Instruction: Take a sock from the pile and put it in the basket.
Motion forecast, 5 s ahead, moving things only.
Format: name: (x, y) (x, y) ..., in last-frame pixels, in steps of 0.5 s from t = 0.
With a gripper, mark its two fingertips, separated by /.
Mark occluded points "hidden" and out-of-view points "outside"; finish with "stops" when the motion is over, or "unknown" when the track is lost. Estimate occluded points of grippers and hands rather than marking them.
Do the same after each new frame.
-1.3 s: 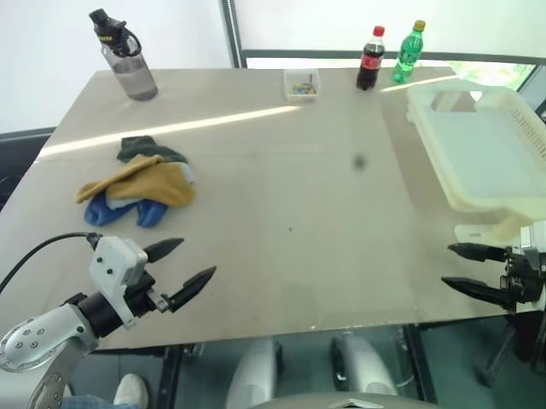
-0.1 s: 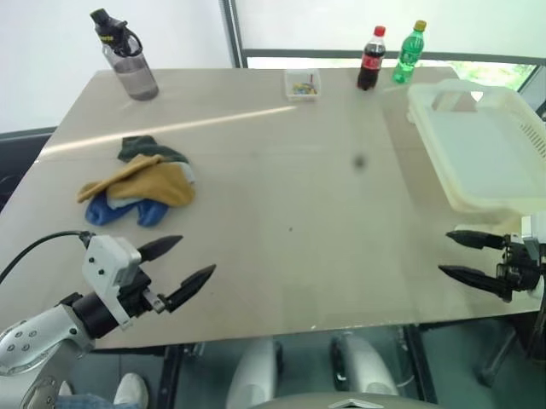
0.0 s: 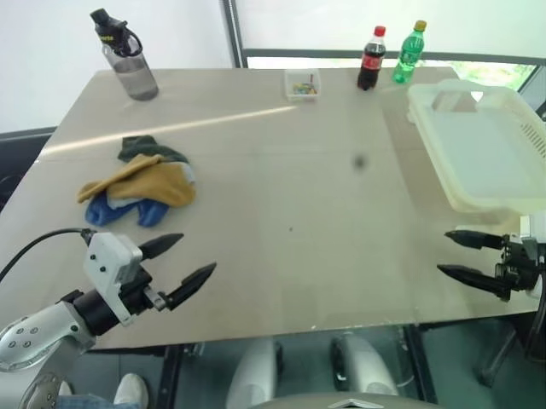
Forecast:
mustard yellow sock: (120, 176) (120, 176) (120, 176) (120, 176) (122, 175) (126, 173) (157, 164) (218, 199) (292, 231) (309, 237) (317, 242)
left gripper: (184, 234)/(218, 262) (163, 215)/(198, 235) (142, 195)/(179, 207) (118, 178)/(157, 182) (119, 169)/(154, 171) (142, 163)/(158, 164) (173, 152)/(179, 153) (246, 197)/(252, 199) (317, 238)/(322, 240) (332, 237)/(336, 239) (347, 229)/(352, 231)
right gripper: (444, 233)/(436, 266) (434, 223)/(425, 257) (423, 213)/(413, 248) (415, 204)/(404, 240) (414, 206)/(402, 241) (415, 207)/(402, 242) stops

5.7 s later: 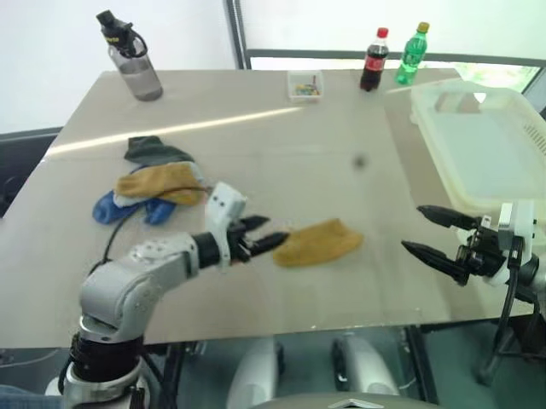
mustard yellow sock: (159, 183) (159, 183) (159, 183) (156, 182) (154, 182) (154, 181) (154, 184) (154, 187) (217, 195) (277, 210) (297, 204)
left gripper: (270, 219)/(290, 234) (220, 198)/(246, 212) (174, 193)/(206, 204) (172, 192)/(204, 202) (169, 191)/(202, 201) (173, 189)/(207, 196) (184, 191)/(206, 196) (187, 195)/(194, 197) (252, 210)/(257, 211) (310, 213)/(314, 215) (334, 208)/(337, 210)
right gripper: (416, 208)/(401, 242) (411, 206)/(397, 241) (410, 208)/(396, 243) (411, 208)/(396, 242) (412, 207)/(397, 241) (412, 207)/(397, 240) (412, 209)/(397, 242) (412, 209)/(398, 242) (412, 209)/(397, 241) (412, 209)/(396, 241) (408, 207)/(391, 238)

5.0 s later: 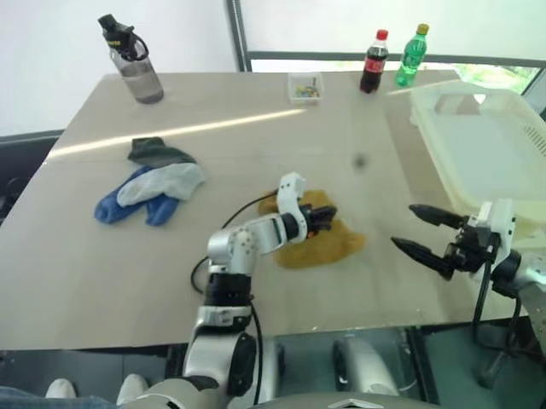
mustard yellow sock: (297, 204) (311, 200) (314, 201) (314, 201) (314, 200) (314, 200) (315, 199) (313, 199) (314, 201) stops
left gripper: (334, 208)/(337, 210) (356, 198)/(364, 199) (296, 199)/(314, 211) (261, 191)/(276, 194) (274, 191)/(283, 191) (281, 196)/(284, 199) (283, 196)/(286, 199) stops
right gripper: (408, 207)/(391, 238) (408, 199)/(386, 226) (381, 200)/(363, 224) (369, 204)/(348, 217) (365, 203)/(344, 215) (363, 202)/(342, 215) (352, 206)/(346, 210) (347, 201)/(344, 204) (347, 204)/(343, 207) (347, 207)/(343, 210) (348, 209)/(345, 212)

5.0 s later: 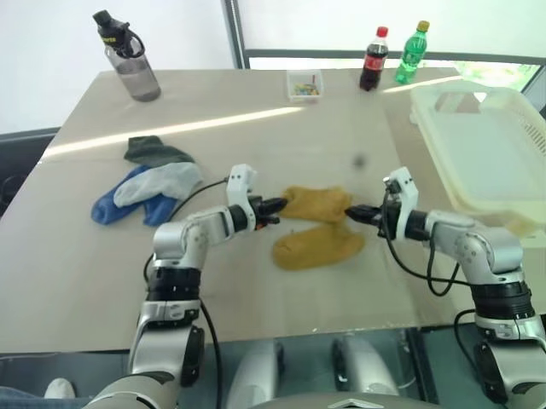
mustard yellow sock: (316, 204) (315, 208) (313, 225) (316, 233) (319, 242) (321, 243) (323, 238) (324, 241) stops
left gripper: (285, 199)/(288, 202) (284, 200)/(287, 203) (282, 218)/(285, 221) (279, 232)/(282, 234) (282, 246)/(285, 248) (284, 245)/(287, 248) (285, 235)/(288, 237) (287, 238)/(289, 240) (288, 241)/(291, 243) (285, 241)/(289, 244) (288, 246)/(290, 248)
right gripper: (348, 209)/(345, 212) (349, 209)/(345, 212) (347, 218)/(344, 221) (356, 225)/(353, 227) (362, 231)/(358, 234) (363, 232)/(360, 234) (365, 231)/(362, 234) (369, 234)/(366, 237) (369, 237)/(365, 239) (367, 243)/(364, 244) (370, 246)/(364, 249)

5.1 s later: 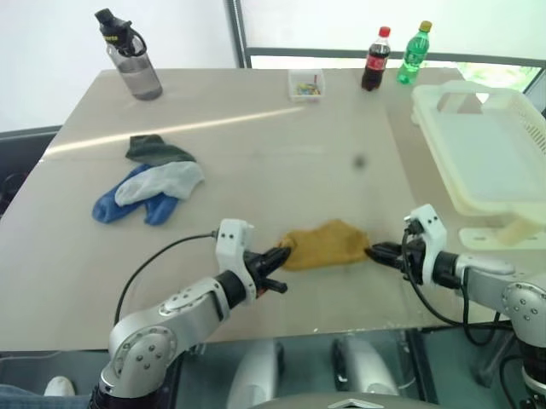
mustard yellow sock: (319, 247) (319, 247) (319, 247) (319, 247) (319, 247) (319, 247) (320, 247) (323, 245) (329, 244) (334, 245) (337, 249)
mustard yellow sock: (325, 245) (325, 245) (323, 245) (321, 245) (319, 245) (320, 246) (320, 246) (324, 244) (329, 242) (334, 243) (337, 247)
left gripper: (288, 247)/(291, 250) (288, 246)/(291, 249) (287, 245)/(289, 248) (269, 245)/(279, 246) (254, 245)/(268, 245) (274, 244)/(283, 245) (293, 243)/(299, 245) (310, 238)/(313, 240) (315, 226)/(318, 228) (332, 230)/(336, 233) (338, 234)/(340, 236)
right gripper: (371, 246)/(364, 251) (384, 207)/(374, 214) (352, 241)/(343, 252) (349, 240)/(340, 251) (348, 239)/(339, 251) (347, 240)/(338, 251) (347, 240)/(337, 251) (346, 239)/(337, 250) (346, 239)/(336, 250) (352, 237)/(340, 252) (370, 228)/(347, 251)

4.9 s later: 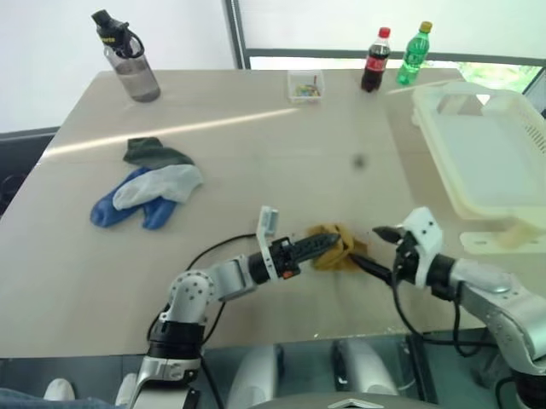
mustard yellow sock: (337, 249) (337, 249) (335, 248) (335, 248) (343, 237) (394, 189) (445, 141) (419, 151) (406, 153) (364, 213) (388, 157)
mustard yellow sock: (337, 247) (337, 247) (335, 246) (335, 246) (343, 235) (394, 187) (445, 139) (419, 149) (406, 152) (364, 211) (388, 155)
white plastic basket: (488, 148) (488, 148) (488, 148) (488, 148) (490, 147) (502, 140) (513, 133) (502, 136) (498, 136) (481, 148) (481, 148)
left gripper: (338, 234)/(340, 237) (336, 232)/(339, 234) (333, 231)/(336, 233) (323, 229)/(327, 231) (297, 217)/(305, 221) (299, 188)/(313, 207) (300, 158)/(321, 192) (304, 152)/(326, 189) (305, 155)/(325, 192) (305, 157)/(324, 195) (304, 158)/(323, 196)
right gripper: (372, 229)/(349, 255) (361, 222)/(337, 238) (354, 232)/(329, 245) (350, 233)/(329, 249) (349, 233)/(343, 237) (399, 187)/(393, 190) (448, 140)/(444, 143) (421, 148)/(416, 151) (407, 150)/(403, 153) (367, 210)/(362, 212) (393, 154)/(388, 158)

